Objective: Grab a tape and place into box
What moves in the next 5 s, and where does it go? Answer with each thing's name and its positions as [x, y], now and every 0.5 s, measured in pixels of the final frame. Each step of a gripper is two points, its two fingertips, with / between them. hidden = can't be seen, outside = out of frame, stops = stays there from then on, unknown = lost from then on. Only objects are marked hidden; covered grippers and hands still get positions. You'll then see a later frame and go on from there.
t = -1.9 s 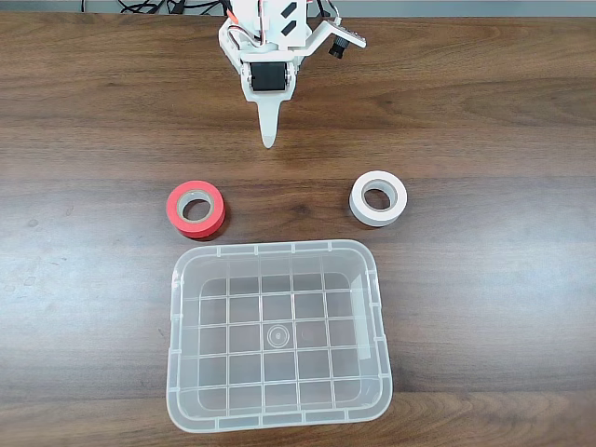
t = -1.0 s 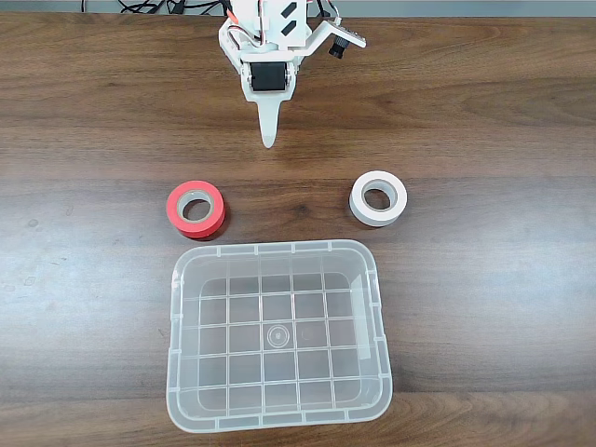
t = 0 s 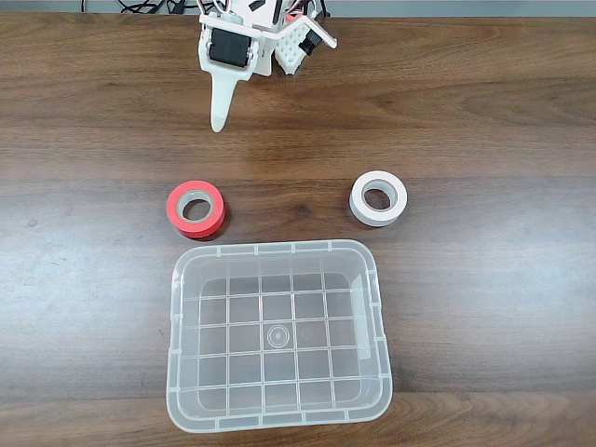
red tape roll: [196, 210] [196, 210] [196, 210] [196, 210] [194, 207] [189, 200] [185, 192] [196, 175] [223, 241] [260, 310] [274, 324]
gripper: [215, 133]/[215, 133] [214, 122]/[214, 122] [192, 122]/[192, 122] [185, 153]/[185, 155] [182, 178]/[182, 192] [182, 186]/[183, 205] [182, 183]/[182, 188] [188, 162]/[190, 166] [223, 216]/[225, 221] [237, 296]/[238, 302] [277, 303]/[280, 312]

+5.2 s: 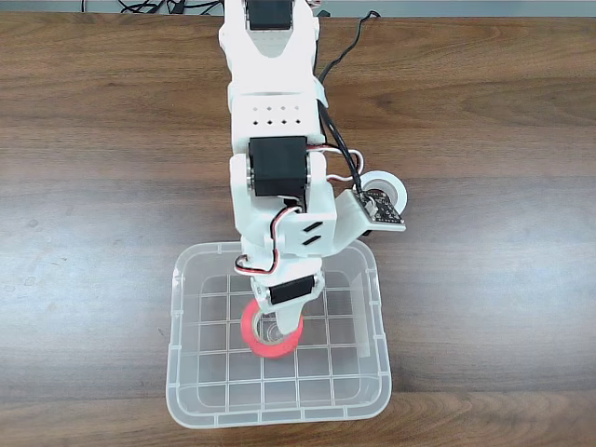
gripper: [277, 310]/[283, 324] [278, 308]/[283, 321] [276, 241]/[277, 241] [338, 66]/[339, 66] [308, 20]/[308, 20] [278, 136]/[278, 136] [277, 151]/[277, 151] stops

